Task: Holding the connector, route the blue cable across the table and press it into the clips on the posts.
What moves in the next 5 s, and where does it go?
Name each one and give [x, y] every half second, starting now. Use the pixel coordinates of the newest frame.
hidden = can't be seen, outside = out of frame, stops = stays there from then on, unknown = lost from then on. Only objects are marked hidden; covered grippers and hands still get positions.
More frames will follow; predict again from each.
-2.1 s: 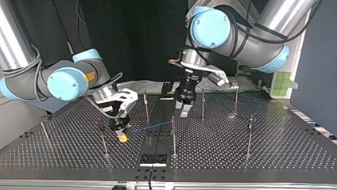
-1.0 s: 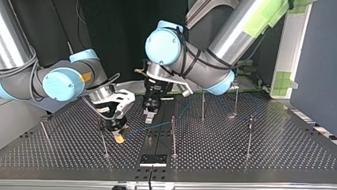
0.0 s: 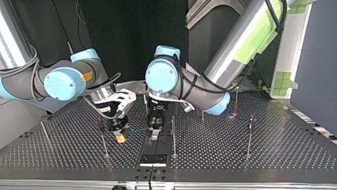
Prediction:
blue cable with connector: [202, 107] [201, 107] [201, 105] [200, 104] [199, 101] [198, 98] stops
robot's left gripper: [153, 134] [153, 131] [159, 129] [162, 114] [159, 104] [162, 89] [160, 90] [158, 94] [159, 92] [155, 87] [156, 87]
robot's right gripper: [125, 134] [124, 134] [125, 133] [132, 122] [132, 106] [126, 96] [126, 92] [128, 90] [128, 92] [132, 92] [130, 88]

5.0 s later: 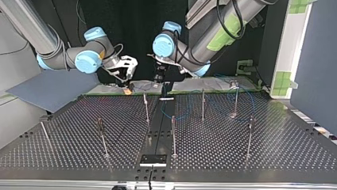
blue cable with connector: [196, 98] [195, 98] [194, 99] [193, 99] [192, 100] [190, 102] [190, 102] [189, 102] stops
robot's left gripper: [156, 87] [155, 90] [156, 96] [156, 100] [159, 105] [160, 106] [160, 102] [158, 97] [145, 85] [133, 82] [133, 89]
robot's right gripper: [130, 88] [124, 89] [121, 92] [119, 95] [117, 100] [113, 106] [114, 105] [112, 105] [112, 105] stops

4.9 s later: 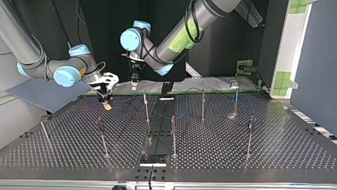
blue cable with connector: [188, 103] [187, 104] [187, 104] [187, 104] [187, 104] [187, 104] [184, 104] [173, 105] [166, 105] [160, 105] [160, 106]
robot's left gripper: [134, 87] [130, 96] [131, 102] [134, 104] [134, 103] [133, 105] [130, 107] [127, 113] [121, 117] [123, 119] [122, 124]
robot's right gripper: [110, 104] [108, 106] [109, 106] [109, 107] [113, 107] [112, 107] [105, 113] [92, 120] [80, 124] [80, 121] [78, 120]

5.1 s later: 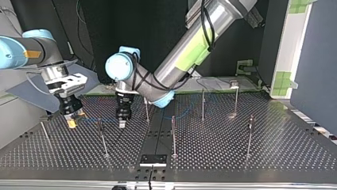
robot's left gripper: [122, 126] [130, 139] [127, 133] [125, 123] [115, 115] [121, 114] [134, 103] [142, 92] [149, 84] [155, 76] [161, 69]
robot's right gripper: [78, 121] [75, 123] stops

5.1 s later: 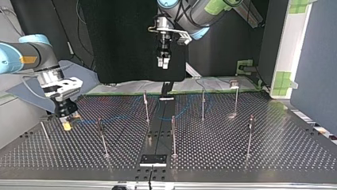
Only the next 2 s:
robot's left gripper: [162, 67] [169, 60] stops

